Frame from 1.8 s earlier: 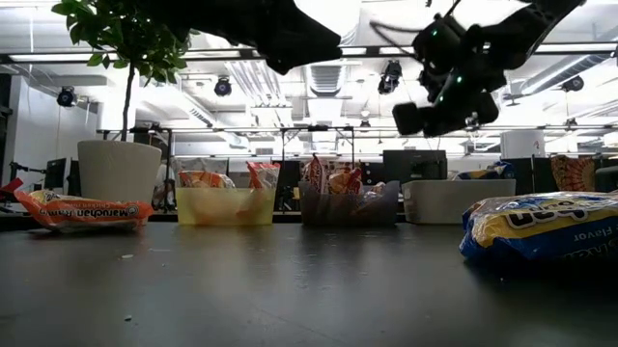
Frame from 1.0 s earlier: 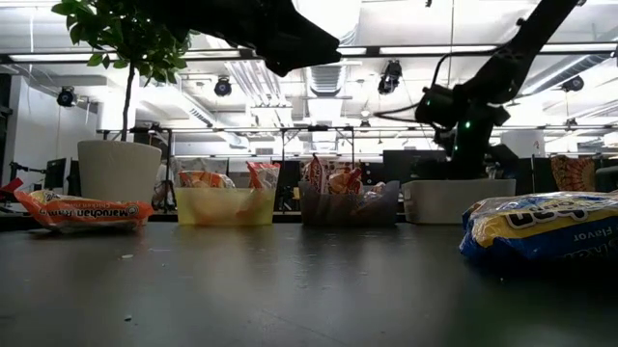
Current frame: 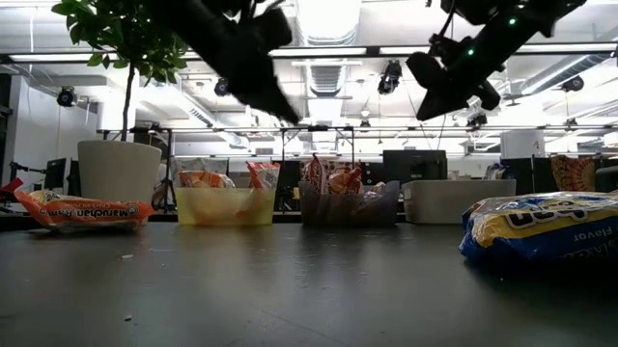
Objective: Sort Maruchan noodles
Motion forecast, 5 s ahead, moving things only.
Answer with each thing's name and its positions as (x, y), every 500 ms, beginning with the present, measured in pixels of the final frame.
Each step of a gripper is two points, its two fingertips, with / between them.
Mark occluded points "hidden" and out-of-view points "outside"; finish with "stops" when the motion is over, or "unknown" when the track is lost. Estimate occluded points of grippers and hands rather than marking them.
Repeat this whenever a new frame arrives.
orange Maruchan ramen packet: (85, 211) (85, 211) (85, 211) (89, 212) (161, 207) (248, 202) (252, 207) (255, 212) stops
left gripper: (298, 120)/(295, 123) (175, 168)/(171, 169) (132, 210)/(128, 210) (137, 222)/(133, 222) (208, 205)/(204, 206) (276, 173)/(273, 175) (253, 169)/(249, 172) (230, 166)/(226, 170) (235, 153)/(231, 165) (239, 153)/(225, 173) (234, 167)/(214, 188)
right gripper: (417, 117)/(421, 120) (418, 125)/(423, 129) (418, 125)/(423, 129) (418, 125)/(423, 129) (419, 128)/(424, 132) (416, 133)/(420, 138) (402, 134)/(407, 140) (388, 136)/(393, 142) (325, 157)/(331, 163) (287, 197)/(293, 201) (297, 211)/(302, 217)

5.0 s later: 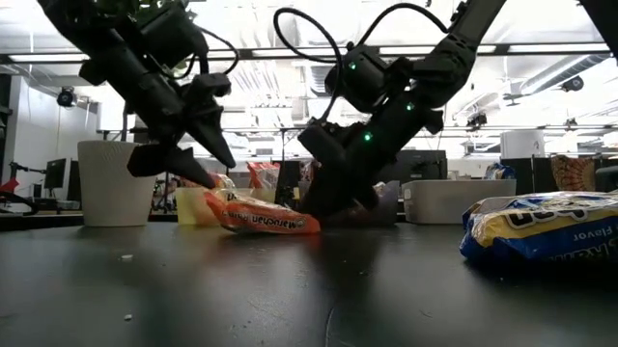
orange Maruchan ramen packet: (260, 213) (253, 207) (252, 208) (253, 211) (250, 194) (244, 157) (228, 128) (213, 144) (214, 168) (217, 175) (219, 180)
left gripper: (234, 167)/(214, 188) (239, 183)/(211, 203) (246, 189)/(216, 207) (251, 197)/(220, 210) (248, 182)/(221, 190) (241, 144)/(222, 151) (226, 114)/(214, 117) (213, 130)/(212, 129) (216, 155)/(223, 152) (219, 163)/(226, 159) (223, 170)/(229, 165)
right gripper: (297, 211)/(302, 217) (295, 218)/(300, 223) (294, 218)/(300, 223) (294, 218)/(299, 223) (298, 197)/(304, 202) (307, 159)/(313, 165) (314, 140)/(320, 144) (321, 142)/(327, 147) (327, 148)/(332, 153) stops

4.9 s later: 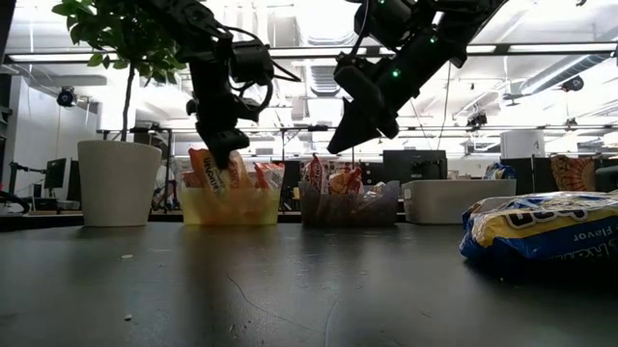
blue and yellow Maruchan ramen packet: (550, 228) (550, 228) (550, 228) (550, 228) (550, 228) (550, 228) (550, 228) (548, 225) (490, 217) (460, 213) (460, 213)
left gripper: (221, 170)/(228, 165) (230, 170)/(236, 165) (239, 157)/(243, 153) (249, 124)/(250, 122) (259, 90)/(256, 92) (258, 38)/(253, 44) (257, 34)/(253, 41) (263, 32)/(259, 39) (294, 47)/(289, 52) (354, 99)/(350, 105) (409, 165)/(404, 170)
right gripper: (327, 148)/(333, 154) (329, 150)/(334, 155) (334, 143)/(339, 148) (344, 123)/(351, 129) (355, 103)/(362, 109) (468, 123)/(486, 125) (591, 151)/(599, 153) (581, 189)/(593, 189) (475, 168)/(483, 170) (455, 156)/(461, 161) (483, 167)/(491, 173)

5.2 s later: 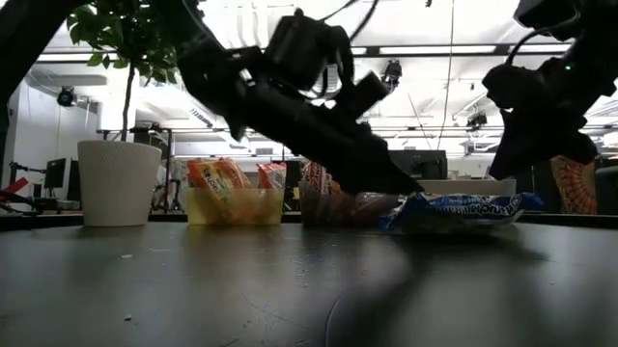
blue and yellow Maruchan ramen packet: (460, 213) (452, 213) (444, 214) (440, 215) (430, 193) (419, 165) (408, 137) (416, 155) (427, 180) (425, 182) (424, 184)
left gripper: (425, 189)/(420, 193) (410, 212)/(406, 216) (403, 218)/(399, 222) (400, 219)/(396, 223) (368, 171)/(364, 176) (328, 111)/(325, 117) (288, 51)/(285, 58) (279, 42)/(276, 50) (279, 46)/(276, 53) (283, 47)/(280, 55) (286, 48)/(284, 56)
right gripper: (489, 173)/(498, 180) (478, 166)/(493, 184) (456, 176)/(478, 194) (434, 196)/(464, 205) (425, 178)/(450, 185) (418, 151)/(436, 157) (412, 124)/(421, 129) (419, 145)/(427, 148) (425, 170)/(435, 173) (419, 169)/(432, 173) (412, 168)/(429, 172)

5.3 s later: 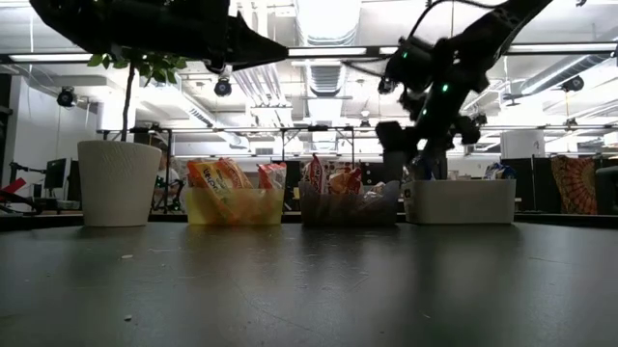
orange Maruchan ramen packet: hidden hidden hidden hidden hidden (50, 225) (50, 225) (76, 224) (179, 220) (183, 213) (181, 203)
left gripper: (289, 49)/(286, 57) (273, 58)/(269, 65) (56, 104)/(48, 102) outside outside (184, 154)/(177, 160) (100, 159)/(90, 162) (45, 190)/(38, 192) (192, 167)/(184, 174) (158, 199)/(147, 204) (135, 222)/(120, 228)
right gripper: (408, 167)/(428, 172) (404, 103)/(417, 107) (406, 90)/(417, 96) (401, 97)/(412, 104) (403, 104)/(415, 110) (402, 105)/(414, 112) (384, 131)/(396, 139) (363, 150)/(376, 160) (329, 137)/(345, 157) (277, 157)/(300, 185) (238, 175)/(267, 204)

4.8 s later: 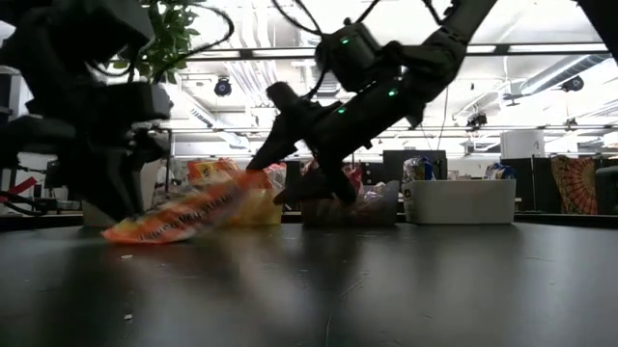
orange Maruchan ramen packet: (185, 209) (182, 203) (184, 201) (190, 201) (200, 196) (222, 168) (241, 137) (249, 133) (251, 147) (252, 160) (246, 168)
left gripper: (138, 218)/(126, 223) (136, 222)/(120, 228) (137, 223)/(120, 228) (145, 222)/(129, 228) (154, 209)/(142, 215) (182, 123)/(177, 130) (203, 72)/(199, 78) (206, 57)/(203, 63) (206, 44)/(203, 49) (206, 34)/(203, 39) (209, 37)/(206, 42)
right gripper: (246, 170)/(273, 201) (232, 162)/(260, 194) (221, 141)/(249, 177) (221, 152)/(243, 177) (224, 157)/(241, 171) (231, 132)/(247, 139) (242, 107)/(256, 112) (252, 106)/(264, 110) (259, 118)/(269, 123) (262, 129)/(270, 136) (254, 138)/(263, 146)

